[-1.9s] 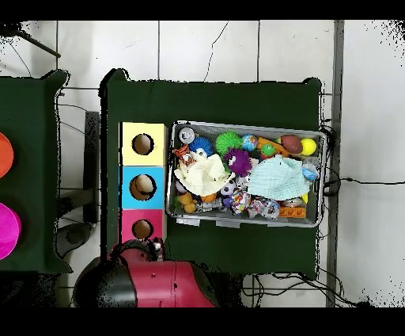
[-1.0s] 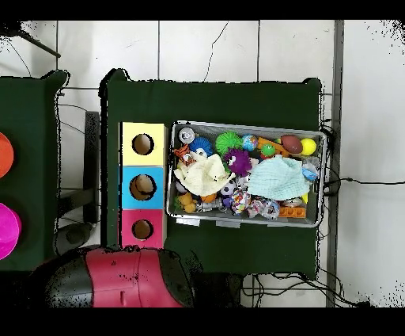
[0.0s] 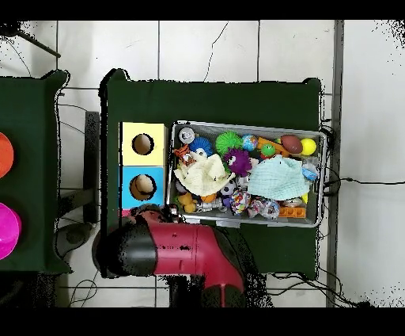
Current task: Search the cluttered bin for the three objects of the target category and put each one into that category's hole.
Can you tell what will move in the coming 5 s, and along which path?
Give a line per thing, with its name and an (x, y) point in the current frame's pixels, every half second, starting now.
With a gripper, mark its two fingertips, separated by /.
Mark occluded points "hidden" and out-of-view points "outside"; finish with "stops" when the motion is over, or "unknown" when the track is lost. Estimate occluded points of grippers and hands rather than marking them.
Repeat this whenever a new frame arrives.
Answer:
gripper: (157, 207)/(172, 205) (169, 207)/(183, 205) (188, 205)/(201, 204) (201, 204)/(214, 204) (197, 213)/(210, 212) (195, 212)/(207, 211) (193, 210)/(205, 209) (192, 216)/(204, 215) (186, 238)/(200, 237) (185, 233)/(199, 232) (182, 231)/(195, 229)

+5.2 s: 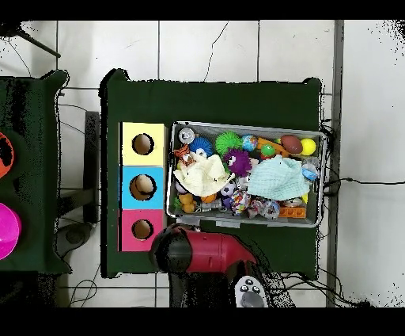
gripper: (181, 230)/(193, 229) (179, 222)/(192, 220) (180, 215)/(192, 213) (182, 205)/(194, 204) (181, 197)/(193, 195) (179, 189)/(191, 187) (179, 180)/(192, 178) (180, 174)/(192, 172) (178, 170)/(190, 168) stops

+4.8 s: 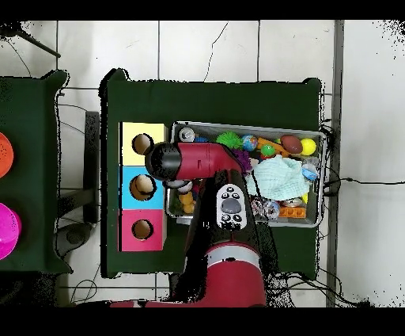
gripper: (178, 169)/(190, 167) (185, 174)/(197, 172) (197, 183)/(209, 182) (200, 190)/(213, 190) (196, 197)/(208, 196) (195, 198)/(207, 197) (196, 194)/(208, 194) (195, 194)/(208, 194) (195, 196)/(207, 196) (192, 196)/(204, 195) (189, 188)/(202, 187)

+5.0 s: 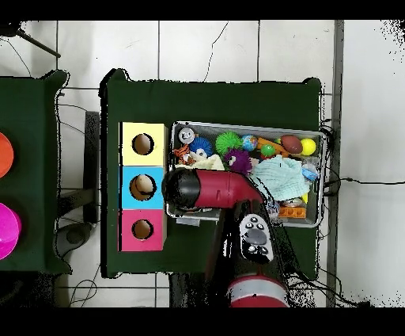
pale yellow cloth: (202, 174) (201, 166) (201, 161) (202, 160) (203, 161) (204, 162) (204, 162) (204, 160) (203, 158) stops
gripper: (189, 184)/(201, 183) (186, 165)/(198, 163) (187, 155)/(199, 153) (188, 154)/(200, 153) (189, 154)/(200, 153) (195, 155)/(198, 155) (196, 155)/(197, 155) (196, 154)/(197, 154) (196, 151)/(197, 151) stops

